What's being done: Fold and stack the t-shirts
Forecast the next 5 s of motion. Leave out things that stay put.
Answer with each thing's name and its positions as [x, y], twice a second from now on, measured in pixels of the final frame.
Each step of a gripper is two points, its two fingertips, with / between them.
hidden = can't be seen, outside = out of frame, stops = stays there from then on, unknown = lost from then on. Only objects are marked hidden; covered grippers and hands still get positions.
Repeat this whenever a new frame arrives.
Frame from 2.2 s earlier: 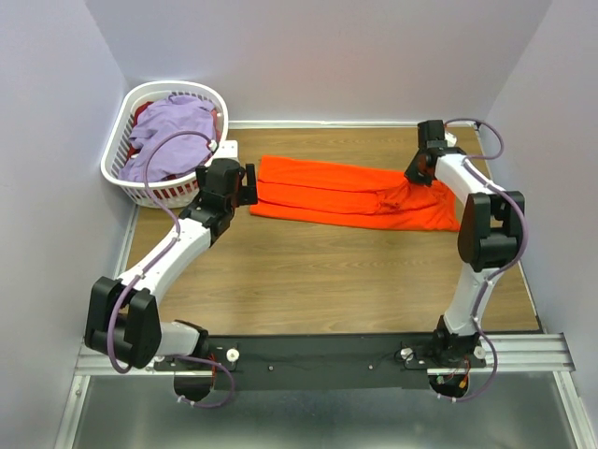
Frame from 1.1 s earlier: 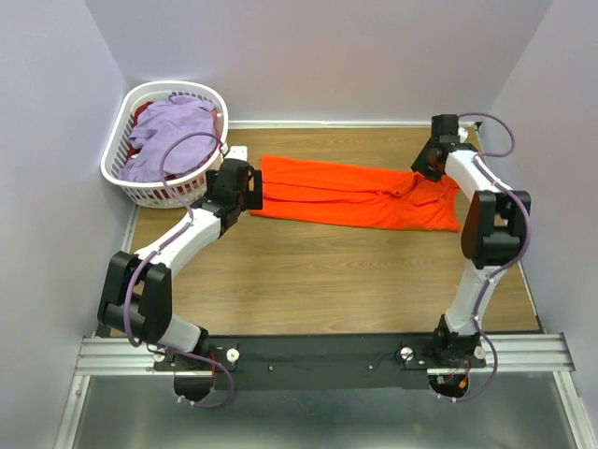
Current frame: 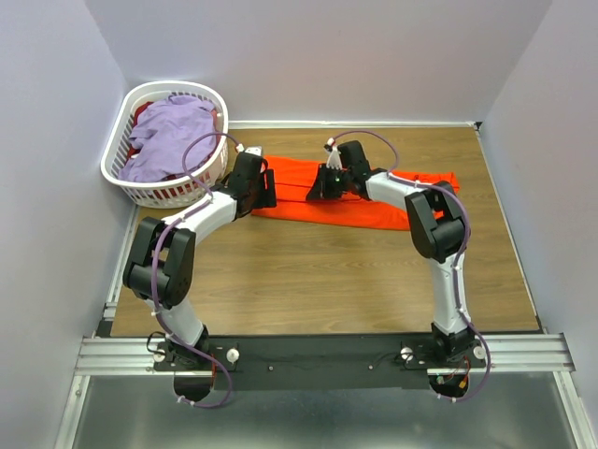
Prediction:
robot's left gripper: [252, 200]/[273, 199] [254, 201]/[275, 201] [269, 189]/[279, 189] [275, 193]/[285, 192] [272, 188]/[282, 188] [247, 175]/[263, 175] [232, 195]/[248, 195] [233, 192]/[249, 192] [245, 187]/[265, 187] [268, 196]/[285, 195] [264, 202]/[281, 201]
robot's right gripper: [306, 199]/[307, 199] [309, 192]/[310, 193] [321, 188]/[324, 189] [352, 177]/[355, 177] [388, 178]/[394, 180] [398, 182]/[405, 186] [394, 189]/[398, 191] [386, 199]/[390, 200] [394, 181]/[400, 184] [415, 210]/[423, 216] [455, 219]/[462, 232]

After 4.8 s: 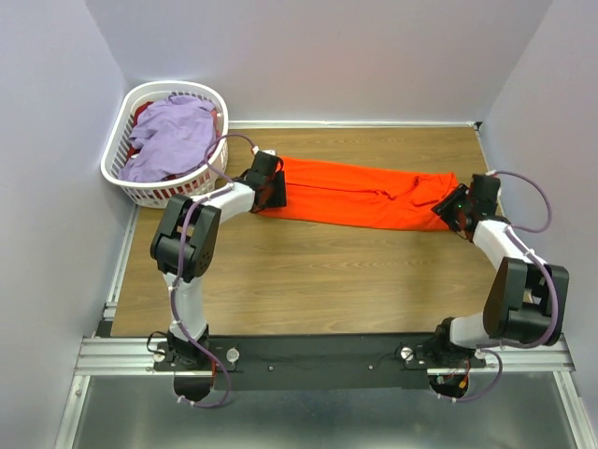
orange t-shirt: [354, 194] [354, 194] [355, 196] [356, 198] [344, 222] stops
robot's left gripper: [264, 202]/[281, 202] [264, 202]/[280, 201] [263, 202]/[280, 201] [260, 205]/[275, 203] [242, 241]/[258, 237] [275, 216]/[303, 213] [272, 220]/[296, 214] [360, 207]/[377, 204] [375, 228]/[389, 226] [377, 220]/[389, 217] [374, 221]/[386, 218]
robot's right gripper: [435, 209]/[442, 216] [454, 226]/[459, 241] [452, 221]/[454, 231] [462, 235]/[462, 235] [452, 248]/[452, 251] [456, 230]/[462, 242] [425, 206]/[433, 214] [413, 199]/[420, 206] stops

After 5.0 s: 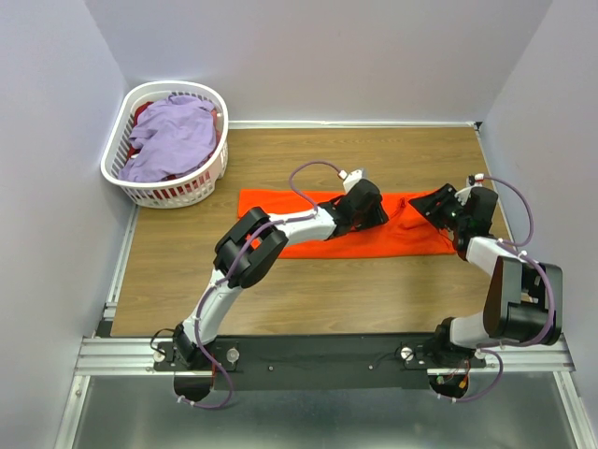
robot's left gripper: [374, 221]/[386, 218] [372, 221]/[381, 218] [377, 218]/[377, 218] stops
robot's right gripper: [411, 201]/[418, 208] [410, 201]/[417, 209] [408, 205]/[414, 212] [409, 199]/[412, 204] [404, 204]/[407, 208] [403, 200]/[406, 204] stops

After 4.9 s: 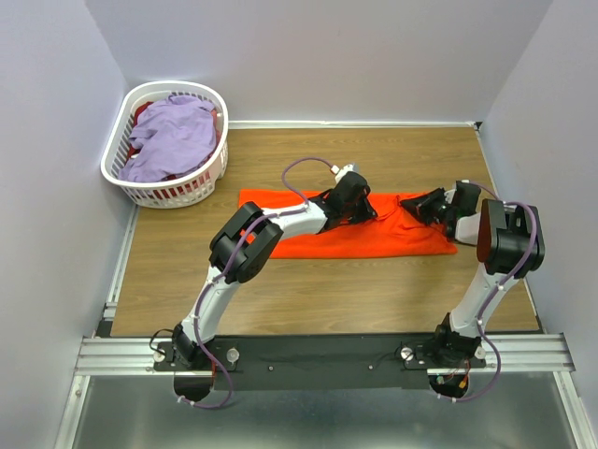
robot's right gripper: [402, 202]/[402, 203] [407, 202]/[407, 202] [422, 202]/[422, 202] [424, 192]/[424, 192] [417, 188]/[417, 188] [406, 182]/[406, 182] [397, 179]/[397, 179] [400, 184]/[400, 184] [406, 193]/[406, 193] [414, 201]/[414, 201] [417, 206]/[417, 206]

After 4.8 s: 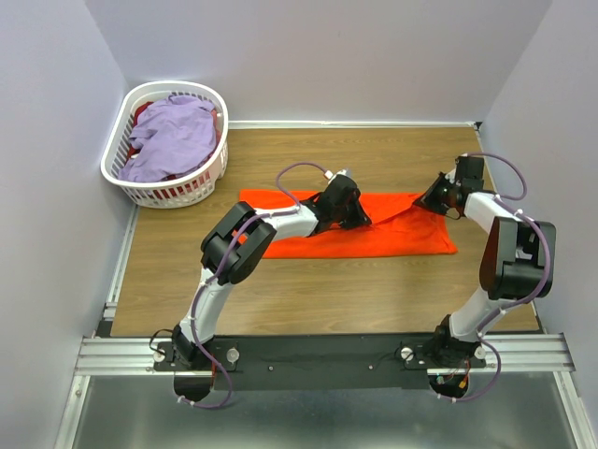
orange t-shirt: [344, 224] [344, 224] [344, 224] [344, 224] [341, 221] [340, 235] [339, 239] stops
robot's left gripper: [370, 221]/[370, 221] [367, 224]/[373, 222] [349, 212]/[359, 210] [286, 202]/[297, 201] [285, 216]/[296, 216] [315, 277]/[325, 280] [322, 264]/[337, 267] [262, 195]/[279, 194] [245, 196]/[264, 197] stops
robot's right gripper: [415, 203]/[415, 203] [416, 209]/[418, 210] [414, 196]/[418, 199] [415, 220]/[421, 226] [413, 205]/[419, 211] [365, 156]/[370, 161] [354, 150]/[362, 157] [353, 200]/[360, 205] [342, 180]/[345, 182] [334, 196]/[336, 198] [339, 183]/[344, 186]

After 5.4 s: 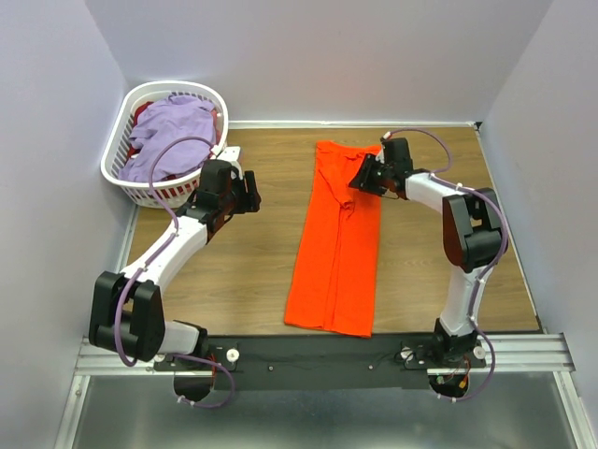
orange t-shirt: [338, 239] [338, 232] [337, 219] [337, 219] [337, 219] [337, 219] [337, 219] [337, 219] [337, 219] [336, 212] [335, 203]
robot's left gripper: [241, 198]/[260, 198] [241, 198]/[259, 198] [238, 203]/[259, 202] [280, 263]/[299, 265] [284, 295]/[304, 297] [286, 297]/[306, 300] [292, 300]/[305, 301] [297, 301]/[308, 301] [303, 303]/[303, 303] [300, 301]/[300, 301] [303, 222]/[303, 222]
robot's right gripper: [349, 185]/[359, 189] [342, 179]/[351, 182] [342, 168]/[357, 173] [371, 258]/[386, 263] [377, 295]/[387, 300] [372, 300]/[377, 303] [376, 303]/[376, 303] [376, 302]/[376, 302] [376, 302]/[376, 302] [376, 304]/[376, 304] [368, 220]/[368, 220]

